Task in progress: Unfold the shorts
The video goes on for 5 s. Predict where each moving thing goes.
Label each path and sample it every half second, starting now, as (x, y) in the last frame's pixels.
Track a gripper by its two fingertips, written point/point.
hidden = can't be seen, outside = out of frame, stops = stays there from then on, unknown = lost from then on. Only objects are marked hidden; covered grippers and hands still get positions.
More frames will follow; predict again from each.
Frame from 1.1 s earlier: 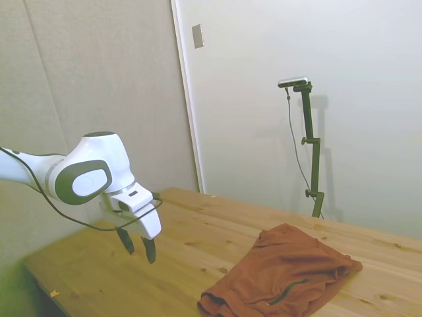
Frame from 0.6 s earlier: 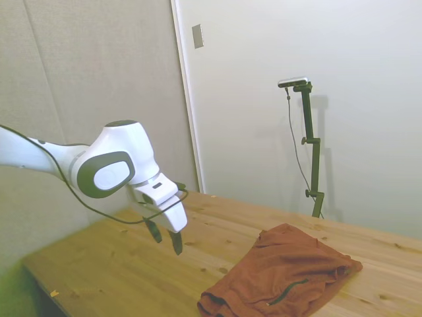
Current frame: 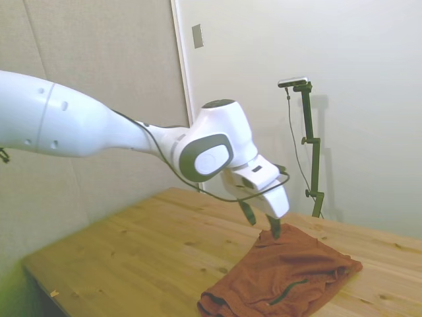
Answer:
rust-brown shorts: (278, 278) (278, 278) (278, 278) (278, 278) (278, 278) (279, 277) (280, 273) (276, 271) (272, 270) (268, 269) (266, 269)
gripper: (277, 236)/(256, 223) (334, 248)/(309, 230) (347, 267)/(323, 246) (346, 270)/(323, 249) (340, 266)/(327, 254) (334, 256)/(330, 252) (315, 223)/(314, 223) (239, 191)/(239, 191) (211, 213)/(211, 213) (201, 216)/(201, 216) (196, 214)/(196, 214)

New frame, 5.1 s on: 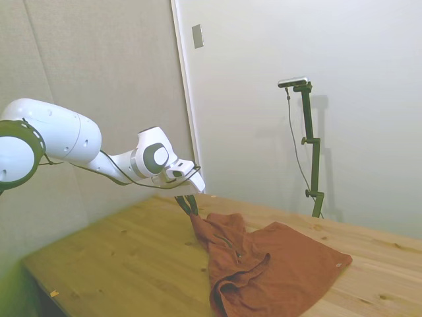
rust-brown shorts: (266, 269) (266, 269) (266, 269) (266, 269) (266, 269) (266, 269) (266, 269) (266, 268) (263, 268) (255, 269) (237, 273)
gripper: (195, 213)/(194, 213) (210, 207)/(201, 207) (259, 232)/(233, 230) (282, 254)/(253, 249) (282, 256)/(254, 251) (277, 257)/(255, 253) (268, 255)/(259, 254) (262, 249)/(262, 249) (222, 227)/(222, 227) (167, 244)/(167, 244) (140, 257)/(140, 257)

